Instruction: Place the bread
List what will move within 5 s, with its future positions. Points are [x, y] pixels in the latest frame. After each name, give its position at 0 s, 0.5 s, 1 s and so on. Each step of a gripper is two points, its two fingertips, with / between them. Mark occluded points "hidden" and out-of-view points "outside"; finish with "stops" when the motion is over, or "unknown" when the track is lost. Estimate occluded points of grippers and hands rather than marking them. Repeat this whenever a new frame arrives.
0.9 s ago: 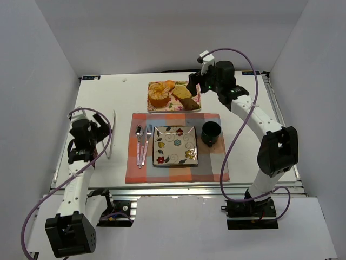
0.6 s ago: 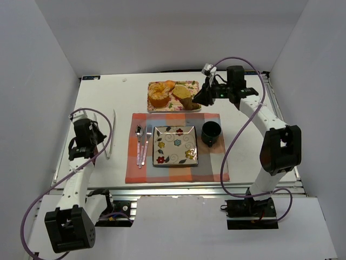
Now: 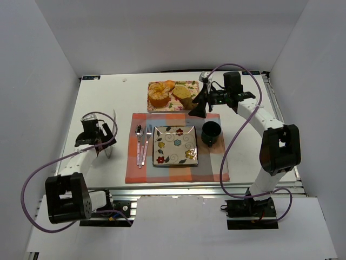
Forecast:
large round golden bread: [158, 95] [158, 95] [158, 95] [158, 95] [158, 95] [158, 95] [158, 95] [159, 95] [159, 88] [169, 101] [173, 131]
metal tongs: [106, 134] [108, 134] [107, 134] [105, 121] [125, 104] [140, 97] [143, 99] [144, 102] [142, 99] [144, 113] [145, 137]
robot's left gripper: [96, 148]/[111, 141] [101, 145]/[115, 140] [103, 141]/[112, 139] [106, 129]/[108, 128] [123, 110]/[128, 106] [138, 103]/[144, 100] [138, 106]/[145, 103] [140, 109]/[145, 107] [141, 105]/[143, 104] [141, 122]/[144, 121] [142, 145]/[144, 144]
robot's right gripper: [188, 113]/[192, 102] [188, 113]/[192, 102] [189, 113]/[192, 102] [190, 112]/[194, 101] [191, 112]/[195, 101] [193, 110]/[198, 100] [194, 110]/[198, 100] [194, 110]/[198, 100] [194, 109]/[198, 99] [195, 111]/[199, 101] [196, 116]/[200, 106]

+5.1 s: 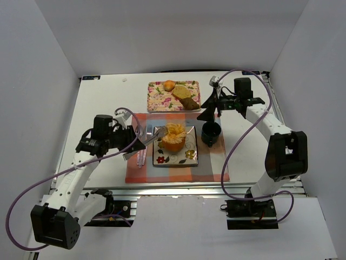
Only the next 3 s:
metal tongs: [145, 143] [146, 145] [146, 137] [129, 125] [113, 130] [111, 134] [111, 136]
robot's left gripper: [142, 147]/[145, 147] [141, 149]/[148, 149] [140, 142]/[146, 142] [119, 128]/[123, 127] [107, 136]/[115, 135] [104, 143]/[118, 141] [94, 135]/[110, 130]
robot's right gripper: [197, 118]/[201, 107] [198, 121]/[202, 109] [198, 122]/[202, 110] [199, 122]/[202, 109] [199, 124]/[203, 112] [199, 124]/[203, 112] [199, 112]/[210, 105]

